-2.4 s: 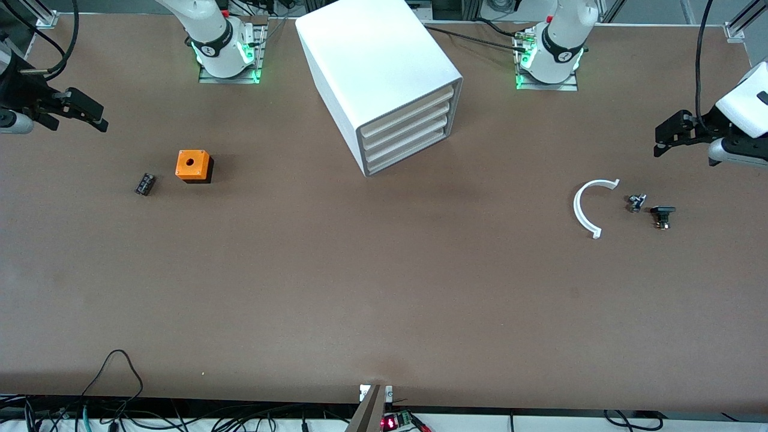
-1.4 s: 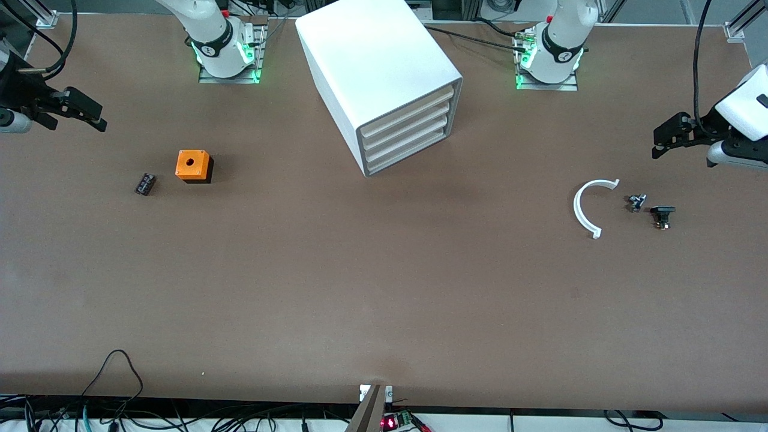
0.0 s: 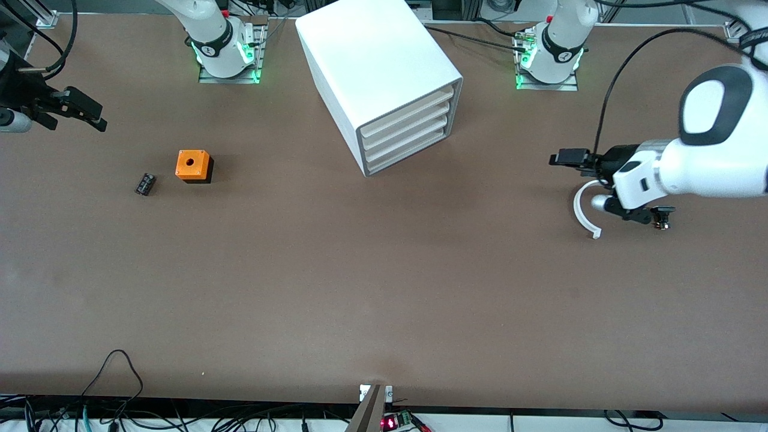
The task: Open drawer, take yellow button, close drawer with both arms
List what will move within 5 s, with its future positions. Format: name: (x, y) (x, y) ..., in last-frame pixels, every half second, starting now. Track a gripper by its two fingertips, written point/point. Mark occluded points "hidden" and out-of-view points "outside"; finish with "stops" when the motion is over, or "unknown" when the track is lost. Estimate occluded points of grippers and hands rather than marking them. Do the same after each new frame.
white drawer: (394, 82) (394, 82) (394, 82) (394, 82) (394, 82) (399, 96) (423, 134) (426, 140) stops
robot's left gripper: (553, 160)/(582, 171) (498, 155)/(522, 168) (449, 116)/(464, 131) (428, 102)/(443, 116) (423, 99)/(430, 105) (429, 109)/(432, 113) (459, 157)/(462, 159) (466, 177)/(479, 185) (542, 213)/(555, 220) (600, 209)/(627, 223) (657, 189)/(700, 197)
robot's right gripper: (57, 126)/(102, 128) (57, 127)/(102, 128) (56, 127)/(102, 128) (55, 128)/(101, 130) (56, 132)/(103, 133) (68, 143)/(113, 144) (78, 156)/(122, 158) (114, 159)/(158, 155) (195, 156)/(237, 142) (284, 163)/(321, 138) (363, 169)/(386, 134)

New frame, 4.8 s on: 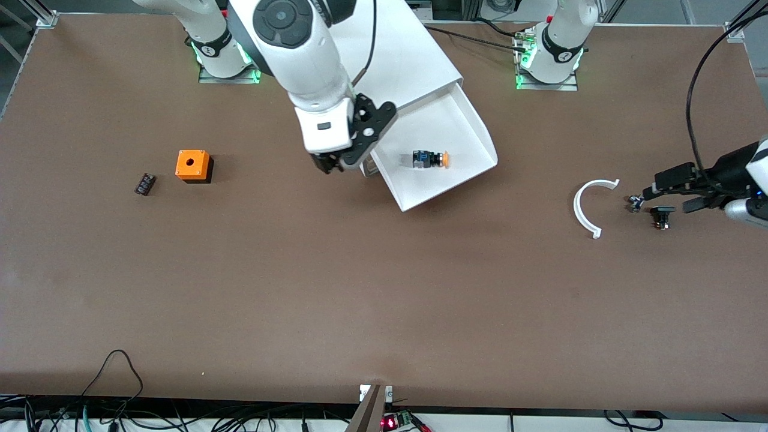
yellow button with black body: (431, 158) (431, 158) (431, 158) (431, 159) (432, 160) (434, 157) (438, 148) (436, 144) (356, 192) (282, 236) hidden
robot's left gripper: (643, 197)/(680, 209) (658, 175)/(707, 176) (657, 173)/(705, 173) (656, 174)/(704, 173) (656, 174)/(704, 174) (656, 175)/(704, 174) (658, 175)/(705, 175) (657, 176)/(705, 176) (654, 180)/(700, 179) (575, 208)/(616, 203) (491, 229)/(523, 216)
robot's right gripper: (337, 169)/(365, 137) (397, 166)/(413, 130) (419, 168)/(428, 133) (421, 170)/(426, 136) (421, 167)/(424, 144) (422, 163)/(424, 149) (427, 158)/(428, 146) (426, 154)/(430, 142) (351, 201)/(363, 191) (259, 231)/(274, 226) (184, 232)/(198, 230)

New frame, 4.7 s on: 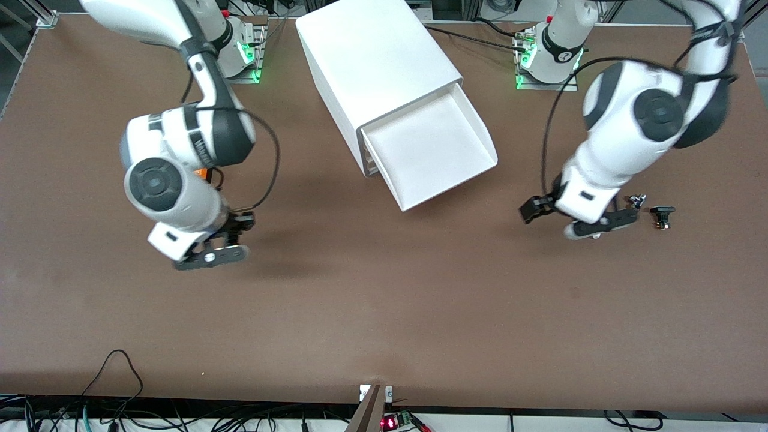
white drawer: (428, 145) (428, 145) (423, 136) (407, 108) (396, 86) stops
yellow button with black body: hidden (178, 236) (174, 230) (178, 222) (184, 219) stops
robot's left gripper: (527, 220)/(563, 210) (471, 225)/(500, 211) (443, 198)/(474, 186) (420, 159)/(452, 153) (410, 142)/(442, 138) (410, 138)/(442, 135) (451, 187)/(482, 177) (530, 207)/(566, 198) (621, 190)/(666, 188) (657, 178)/(706, 180) (653, 176)/(702, 177)
robot's right gripper: (223, 233)/(237, 231) (174, 230)/(187, 228) (165, 224)/(177, 220) (169, 220)/(182, 215) (156, 224)/(189, 213) (151, 217)/(190, 211) (110, 185)/(157, 186) (24, 159)/(73, 165) (20, 121)/(70, 125) (22, 112)/(72, 115) (32, 113)/(83, 116)

